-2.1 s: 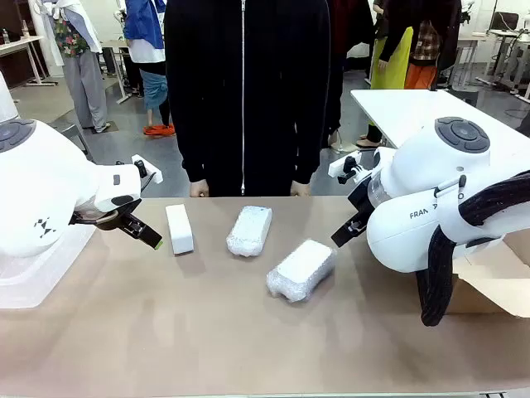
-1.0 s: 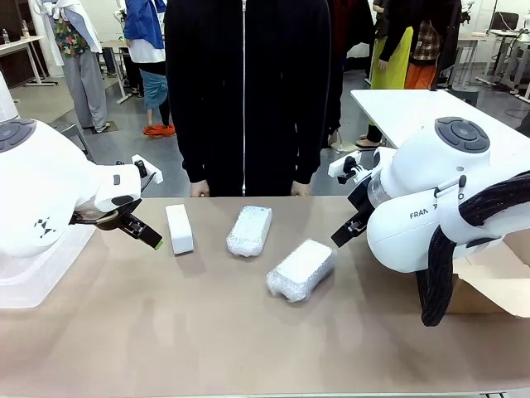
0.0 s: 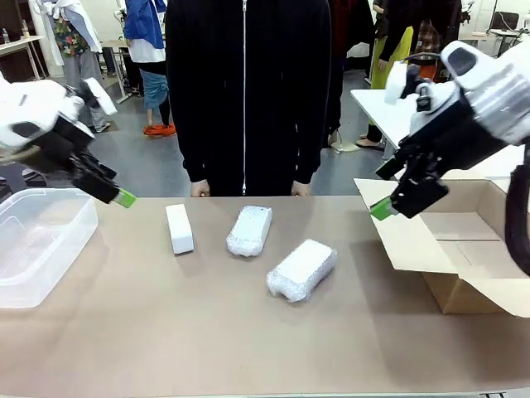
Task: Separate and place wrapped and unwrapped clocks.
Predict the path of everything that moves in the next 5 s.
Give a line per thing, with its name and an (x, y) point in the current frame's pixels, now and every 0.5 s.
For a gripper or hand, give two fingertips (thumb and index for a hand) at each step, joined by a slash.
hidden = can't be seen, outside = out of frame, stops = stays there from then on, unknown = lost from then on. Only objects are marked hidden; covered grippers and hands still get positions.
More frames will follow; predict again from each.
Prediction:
hand on the left: (208, 197)/(202, 201) (209, 197)/(203, 201) (211, 197)/(205, 201) (214, 197)/(207, 200) (249, 179)/(249, 180) (286, 167)/(291, 174) (294, 182)/(294, 210) (288, 182)/(287, 209) (281, 176)/(283, 201) (278, 173)/(283, 198) (275, 172)/(279, 197)
hand on the right: (292, 196)/(298, 201) (292, 196)/(298, 201) (293, 196)/(298, 201) (294, 196)/(299, 201) (297, 195)/(302, 200) (304, 195)/(308, 199) (311, 195)/(316, 198) (310, 195)/(315, 200) (298, 195)/(304, 201) stops
robot's left gripper: (132, 202)/(114, 180) (86, 189)/(75, 163) (69, 183)/(59, 158) stops
robot's right gripper: (381, 178)/(375, 214) (397, 170)/(396, 203) (407, 159)/(406, 191) (410, 158)/(408, 190) (412, 159)/(410, 192) (412, 159)/(409, 192) (412, 159)/(409, 192) (412, 159)/(409, 192) (412, 159)/(409, 192) (411, 158)/(409, 191) (357, 175)/(364, 201)

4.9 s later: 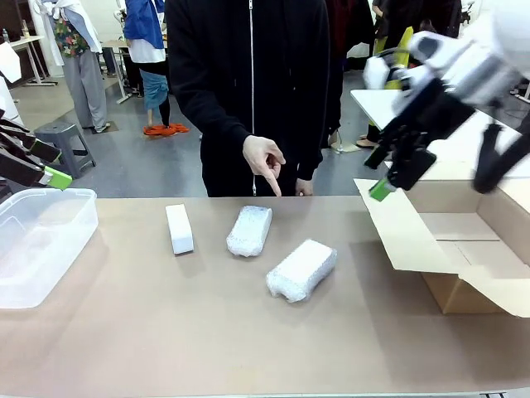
robot's right gripper: (368, 170)/(373, 198) (337, 197)/(358, 219) (327, 204)/(355, 226) (319, 214)/(348, 235) (299, 237)/(330, 255) (295, 243)/(327, 259) (289, 250)/(323, 266) (289, 255)/(322, 270) (287, 259)/(320, 276) (288, 258)/(319, 277) (285, 262)/(314, 282)

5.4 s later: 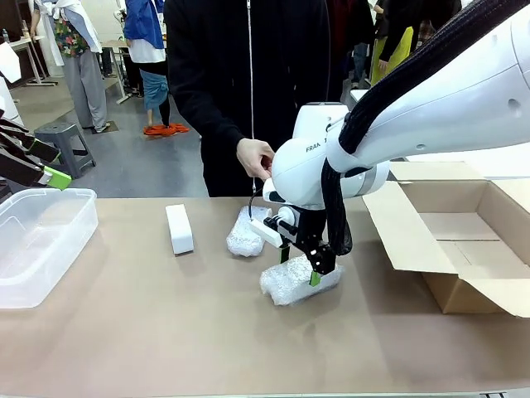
bubble-wrapped white clock: (301, 279) (301, 279) (302, 279) (303, 279) (308, 255) (303, 209) (297, 192) (301, 189) (313, 177) (326, 166) (392, 127)
hand on the left: (270, 174)/(276, 197) (269, 175)/(275, 198) (268, 176)/(274, 199) (267, 176)/(272, 199) (254, 118)/(251, 131) (223, 148)/(216, 152) (210, 195)/(203, 198) stops
robot's right gripper: (286, 263)/(314, 285) (287, 266)/(315, 287) (289, 270)/(314, 289) (291, 268)/(313, 285) (295, 253)/(319, 270) (293, 188)/(320, 212) (290, 175)/(317, 201) (289, 176)/(316, 203) (290, 176)/(317, 202) (300, 162)/(323, 191) (406, 105)/(403, 133)

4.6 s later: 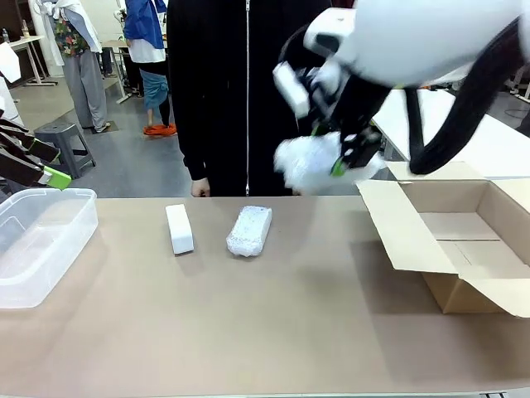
bubble-wrapped white clock: (329, 163) (398, 129) (424, 144) (445, 175) (456, 212) (457, 238) (458, 247) stops
robot's right gripper: (317, 146)/(334, 176) (415, 107)/(409, 134) (426, 120)/(411, 142) (462, 157)/(437, 170) (468, 206)/(439, 212) (470, 226)/(441, 231) (483, 220)/(448, 226) (502, 189)/(465, 198) outside/(492, 157) stops

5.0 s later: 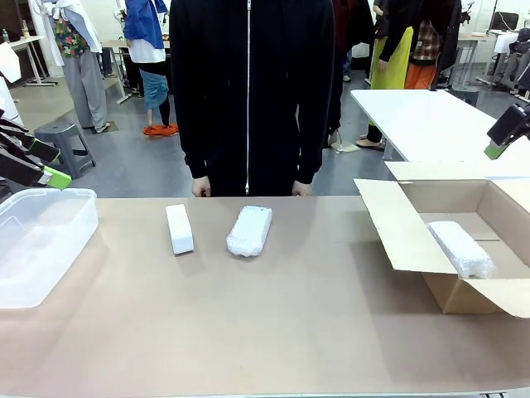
hand on the left: (210, 196)/(203, 199) (210, 196)/(203, 199) (210, 196)/(203, 199) (210, 196)/(203, 199) (210, 196)/(203, 199) (212, 196)/(205, 199) (218, 196)/(212, 199) (221, 196)/(215, 200) (216, 195)/(212, 198) (210, 195)/(204, 198) (208, 196)/(202, 199)
hand on the right: (293, 195)/(299, 200) (293, 195)/(299, 200) (293, 195)/(299, 200) (293, 195)/(299, 200) (292, 195)/(298, 200) (289, 188)/(293, 197) (282, 172)/(281, 189) (277, 162)/(269, 184) (275, 162)/(268, 185) (270, 161)/(266, 186) (268, 162)/(265, 187)
robot's right gripper: outside/(491, 156) outside/(491, 156) (488, 132)/(458, 152) (388, 125)/(376, 157) (366, 132)/(357, 166) stops

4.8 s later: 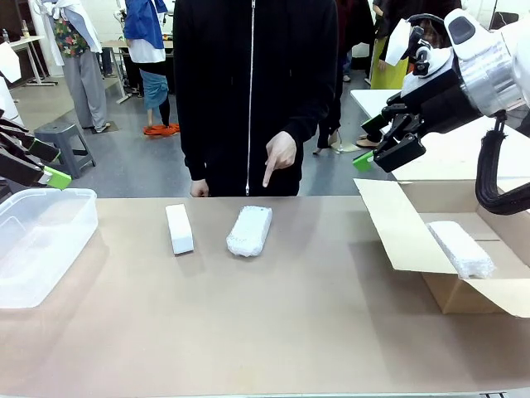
robot's right gripper: (367, 132)/(357, 165) (367, 132)/(357, 165) (367, 132)/(357, 165) (367, 132)/(357, 165) (332, 122)/(333, 154) (274, 142)/(293, 160) (250, 144)/(276, 167) (248, 147)/(276, 168) (230, 189)/(261, 203) (230, 217)/(264, 225) (237, 220)/(270, 227)

